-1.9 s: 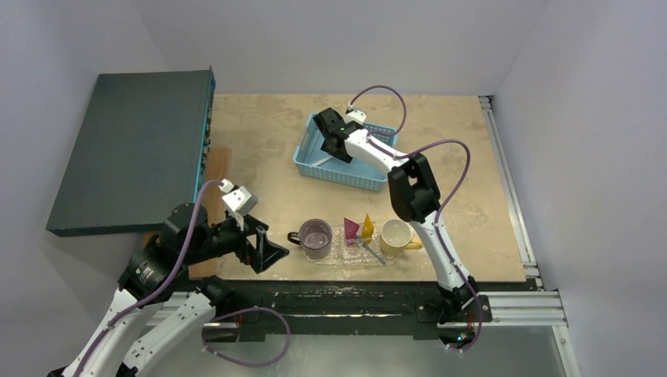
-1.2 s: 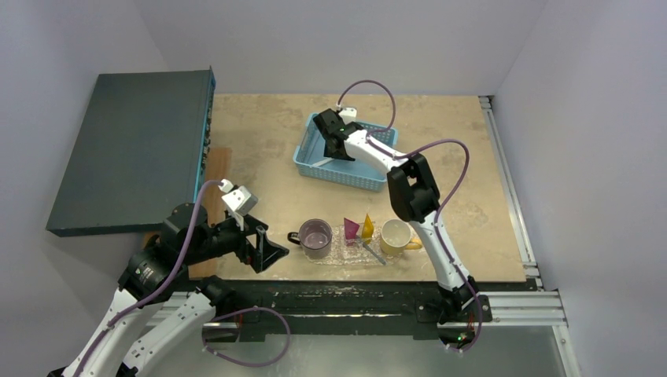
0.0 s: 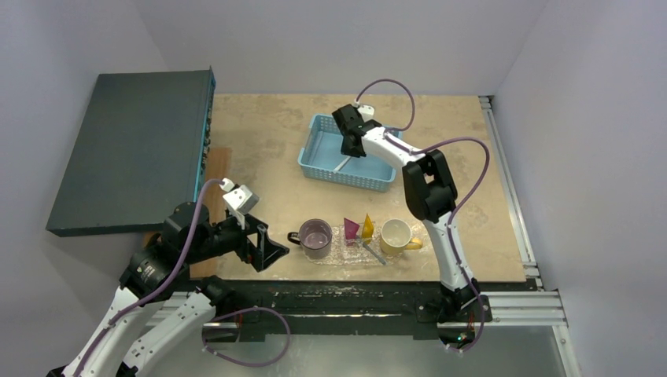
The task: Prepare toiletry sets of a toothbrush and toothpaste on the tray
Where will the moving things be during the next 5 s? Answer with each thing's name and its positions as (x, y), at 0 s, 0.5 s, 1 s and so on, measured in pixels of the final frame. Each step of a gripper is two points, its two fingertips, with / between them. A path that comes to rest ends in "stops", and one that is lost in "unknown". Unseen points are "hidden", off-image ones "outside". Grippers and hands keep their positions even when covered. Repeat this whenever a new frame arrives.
white toothbrush: (349, 157) (349, 157) (349, 157) (347, 156) (346, 156) (346, 153) (350, 139) (350, 128) (348, 143) (349, 182) (345, 216)
robot's left gripper: (268, 226)/(288, 249) (268, 226)/(288, 249) (268, 226)/(288, 249) (268, 226)/(288, 249) (268, 226)/(288, 249) (268, 226)/(289, 248) (269, 226)/(290, 248) (270, 226)/(291, 247) (278, 224)/(298, 243) (285, 209)/(305, 227) (298, 202)/(315, 218)
robot's right gripper: (353, 153)/(353, 153) (347, 149)/(357, 151) (343, 153)/(354, 156) (345, 157)/(352, 159) (346, 155)/(346, 155) (350, 152)/(350, 152) (352, 134)/(352, 134) (354, 111)/(354, 111) (348, 128)/(348, 128) (348, 170)/(348, 170) (340, 213)/(340, 213)

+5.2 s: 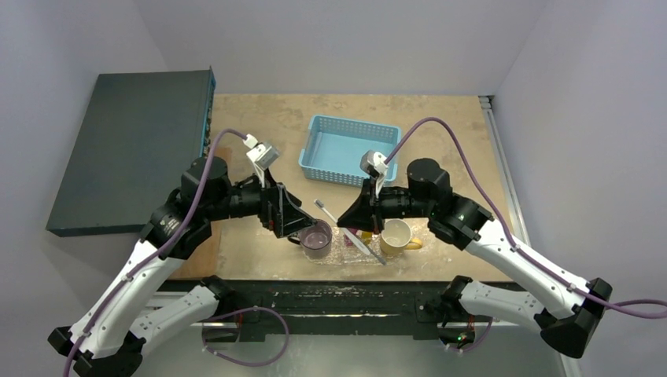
white toothbrush: (343, 227) (335, 234) (328, 241) (326, 243) (326, 245) (320, 242) (316, 238) (321, 238) (331, 237) hidden hidden
robot's left gripper: (301, 203)/(316, 222) (307, 211)/(315, 234) (311, 218)/(313, 239) (311, 225)/(311, 235) (310, 228)/(310, 230) (307, 227)/(307, 229) (296, 222)/(297, 224) (316, 228)/(318, 230) (332, 230)/(334, 232) (342, 230)/(344, 232) (345, 233)/(348, 235)
robot's right gripper: (338, 221)/(338, 221) (327, 236)/(327, 236) (322, 238)/(322, 238) (322, 239)/(321, 239) (322, 241)/(322, 241) (332, 239)/(334, 224) (351, 200)/(363, 189) (366, 183)/(384, 178) (370, 188)/(388, 184) (373, 191)/(392, 187) (374, 193)/(392, 188)

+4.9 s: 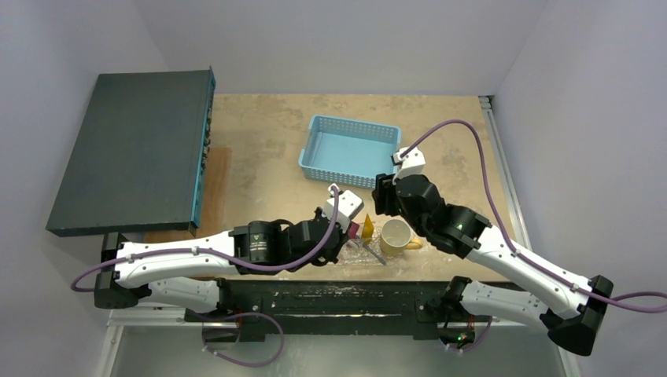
robot's left gripper: (345, 233)/(348, 235) (343, 236)/(345, 238) (338, 232)/(340, 234) (344, 237)/(346, 239) (345, 237)/(347, 239) (349, 241)/(351, 242) (347, 243)/(349, 245) (344, 245)/(349, 248) (340, 242)/(351, 250) (341, 221)/(361, 236) (304, 186)/(328, 198)
robot's right gripper: (374, 192)/(392, 187) (374, 193)/(392, 189) (373, 193)/(392, 189) (373, 193)/(392, 189) (373, 197)/(392, 192) (373, 197)/(393, 192) (373, 197)/(393, 193) (372, 197)/(393, 193) (372, 197)/(393, 193) (369, 193)/(391, 187) (384, 167)/(408, 164)

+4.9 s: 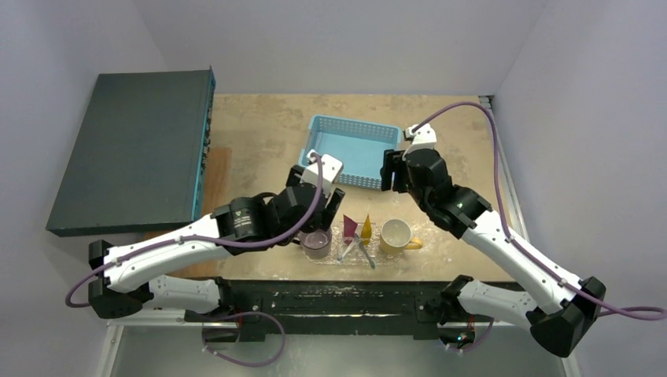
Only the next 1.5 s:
robot's left gripper: (309, 189)/(332, 203) (259, 166)/(286, 173) (239, 174)/(266, 181) (239, 190)/(267, 200)
robot's right gripper: (382, 170)/(405, 167) (410, 140)/(436, 143) (427, 142)/(460, 147) (424, 160)/(457, 161)

